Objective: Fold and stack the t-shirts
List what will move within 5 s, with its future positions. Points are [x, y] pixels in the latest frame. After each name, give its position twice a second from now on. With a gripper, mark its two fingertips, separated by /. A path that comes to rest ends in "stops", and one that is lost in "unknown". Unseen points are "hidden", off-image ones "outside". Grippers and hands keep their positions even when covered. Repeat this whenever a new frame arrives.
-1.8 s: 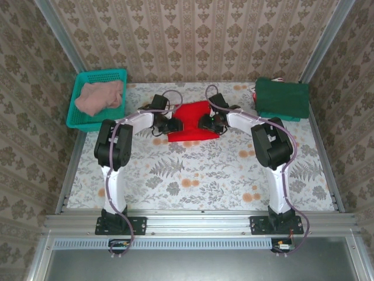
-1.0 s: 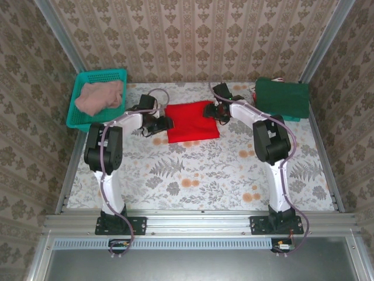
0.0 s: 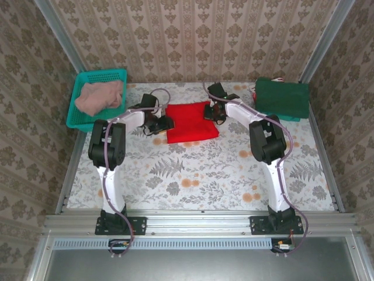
folded red t-shirt: [191, 122] [210, 120] [224, 115] [237, 110] [250, 104] [253, 104] [252, 105] [246, 108] [218, 124] [190, 140] [179, 146]
robot's left gripper: [165, 130]/[172, 128] [157, 132]/[164, 128] [157, 132]/[164, 128] [155, 132]/[162, 129] [157, 133]/[164, 129] [187, 111]/[195, 108] [226, 110]/[236, 107] [232, 114]/[235, 113] [211, 123]/[212, 123] [169, 149]/[171, 148] [146, 164]/[152, 160]
robot's right gripper: [208, 117]/[209, 117] [229, 113]/[229, 113] [239, 89]/[240, 89] [268, 78]/[269, 78] [268, 97]/[268, 98] [269, 103]/[270, 104] [267, 105]/[267, 105] [265, 106]/[266, 107] [247, 116]/[248, 117] [204, 136]/[205, 136] [200, 141]/[207, 140]

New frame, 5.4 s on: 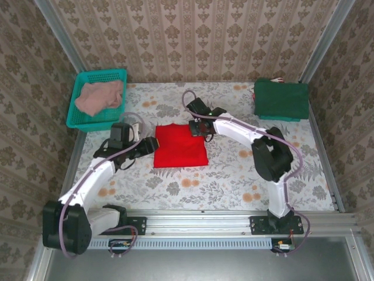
folded red t-shirt: [180, 146] [167, 155] [163, 158] [159, 162] [155, 164] [155, 164] [155, 164] [155, 164] [155, 164] [155, 164] [160, 155]
stack of folded green and teal t-shirts: [282, 100] [282, 100] [281, 100] [280, 100] [277, 100] [250, 110] [222, 119] [212, 121] stops
robot's left gripper: [149, 147]/[157, 144] [148, 141]/[155, 138] [136, 142]/[145, 139] [137, 144]/[146, 140] [138, 145]/[146, 141] [137, 147]/[146, 143] [128, 155]/[141, 147] [121, 164]/[136, 153] [130, 171]/[140, 162] [136, 169]/[144, 163] [137, 169]/[145, 161]
robot's right gripper: [196, 131]/[199, 130] [182, 144]/[187, 143] [185, 123]/[204, 121] [263, 90]/[283, 92] [256, 100]/[274, 104] [235, 109]/[253, 112] [194, 122]/[213, 124] [189, 119]/[210, 119] [172, 163]/[188, 161] [166, 161]/[178, 161] [166, 157]/[168, 157]

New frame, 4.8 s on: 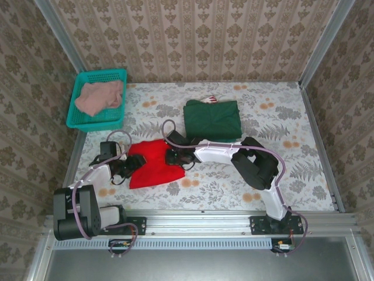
folded red t-shirt: [155, 163] [168, 143] [180, 123] [193, 112] [206, 115] [214, 116] [214, 116] [214, 116] [219, 115] [230, 111] [265, 98]
stack of folded green and teal t-shirts: [213, 121] [213, 121] [213, 121] [213, 121] [213, 122] [214, 122] [214, 122] [214, 122] [219, 120] [230, 116] [264, 103]
robot's left gripper: [138, 169]/[145, 162] [134, 166]/[144, 157] [128, 161]/[138, 151] [128, 161]/[138, 151] [158, 123]/[171, 116] [180, 125]/[189, 120] [170, 114]/[182, 110] [190, 126]/[198, 125] [174, 122]/[185, 119] [141, 134]/[152, 129] [136, 137]/[147, 131]
robot's right gripper: [168, 160]/[171, 160] [164, 142]/[166, 141] [177, 106]/[179, 106] [201, 104]/[202, 104] [221, 107]/[222, 108] [229, 114]/[234, 116] [230, 105]/[242, 107] [222, 113]/[234, 116] [200, 113]/[219, 112] [211, 120]/[229, 117] [257, 101]/[274, 101]

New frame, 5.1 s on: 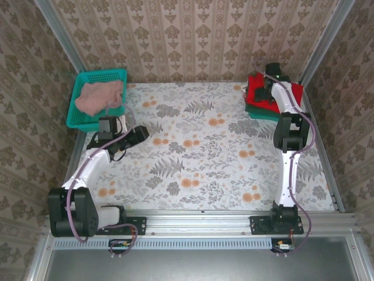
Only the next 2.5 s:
robot's left gripper: [135, 138]/[147, 132] [128, 140]/[144, 133] [121, 140]/[138, 132] [104, 145]/[125, 140] [107, 141]/[127, 138] [116, 132]/[136, 133]
robot's right gripper: [260, 100]/[277, 99] [266, 96]/[285, 95] [264, 97]/[285, 98] [255, 135]/[276, 137] [250, 132]/[270, 132] [250, 132]/[270, 132]

